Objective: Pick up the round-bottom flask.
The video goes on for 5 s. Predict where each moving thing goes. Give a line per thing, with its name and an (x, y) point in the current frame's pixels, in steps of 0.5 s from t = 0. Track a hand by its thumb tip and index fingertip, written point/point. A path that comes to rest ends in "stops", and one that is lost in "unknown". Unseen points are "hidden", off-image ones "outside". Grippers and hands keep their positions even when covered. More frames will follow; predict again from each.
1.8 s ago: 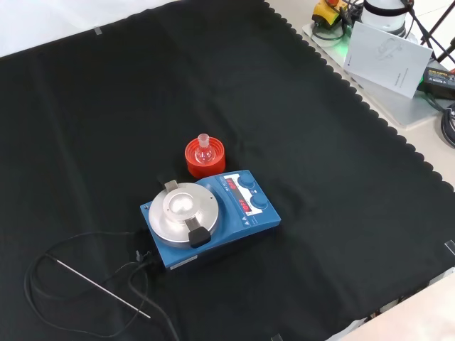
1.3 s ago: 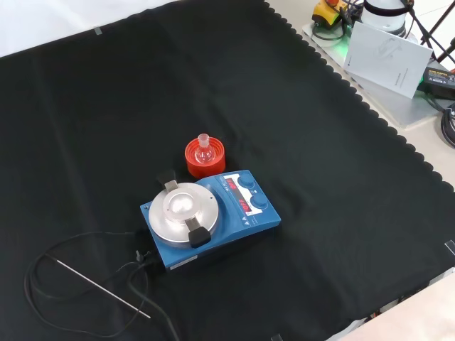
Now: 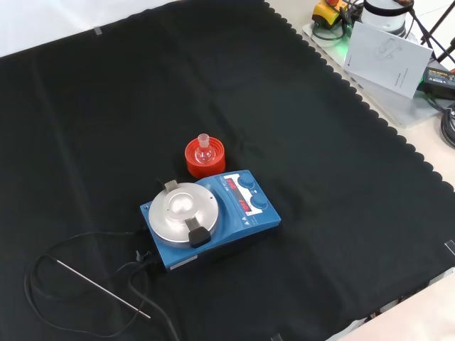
white five-fingered robot hand: outside (206, 4)/(167, 0) (198, 19)/(159, 16) (201, 36)/(163, 33) (208, 48)/(169, 46) (213, 59)/(174, 59) (216, 72)/(179, 75) (216, 83)/(180, 88) (208, 89)/(172, 92) (201, 93)/(165, 95) (201, 101)/(165, 104)

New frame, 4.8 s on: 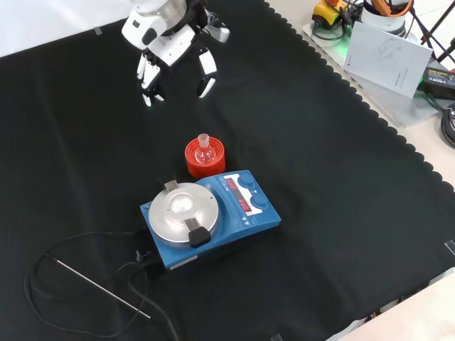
white five-fingered robot hand: (200, 97)/(164, 99) (202, 106)/(167, 110) (203, 112)/(167, 117) (203, 120)/(168, 125) (210, 124)/(176, 131) (223, 121)/(188, 129) (230, 123)/(195, 129) (233, 127)/(197, 134) (230, 130)/(194, 137) (225, 130)/(190, 137) (221, 131)/(186, 137)

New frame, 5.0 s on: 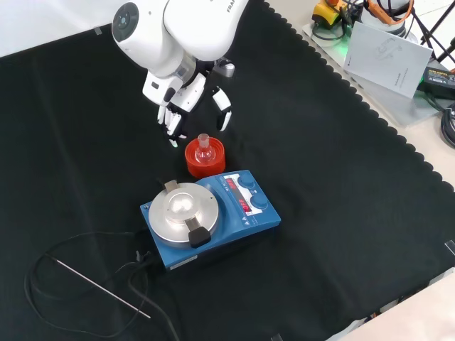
white five-fingered robot hand: (221, 131)/(186, 137) (222, 133)/(187, 140) (221, 134)/(188, 142) (219, 135)/(191, 143) (217, 136)/(194, 144) (216, 138)/(197, 145) (217, 141)/(199, 148) (217, 142)/(198, 151) (219, 144)/(196, 156) (221, 144)/(197, 156) (223, 144)/(199, 156)

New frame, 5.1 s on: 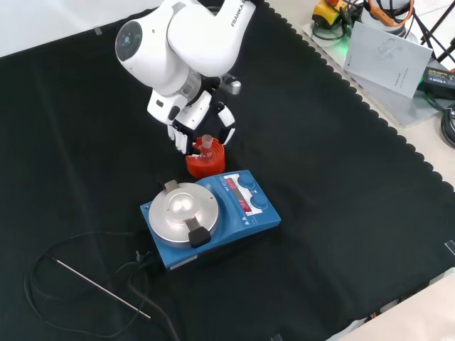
round-bottom glass flask: (206, 151) (206, 151) (206, 151) (206, 151) (207, 151) (207, 151) (206, 151) (205, 151) (203, 148) (203, 144) (204, 130)
white five-fingered robot hand: (223, 144)/(200, 156) (223, 143)/(202, 154) (223, 143)/(203, 152) (220, 142)/(202, 150) (220, 144)/(202, 151) (220, 148)/(200, 156) (218, 149)/(201, 155) (215, 147)/(200, 153) (211, 144)/(196, 148) (211, 140)/(196, 144) (213, 126)/(198, 130)

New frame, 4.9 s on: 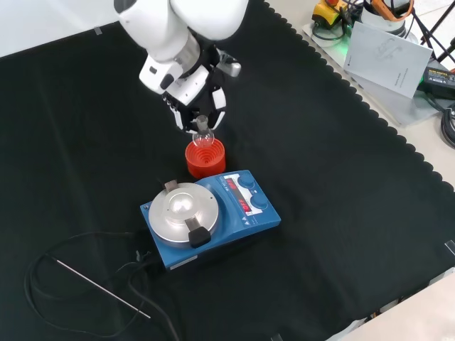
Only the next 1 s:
round-bottom glass flask: (203, 133) (205, 120) (206, 111)
white five-fingered robot hand: (213, 129)/(198, 133) (215, 115)/(199, 118) (217, 106)/(200, 108)

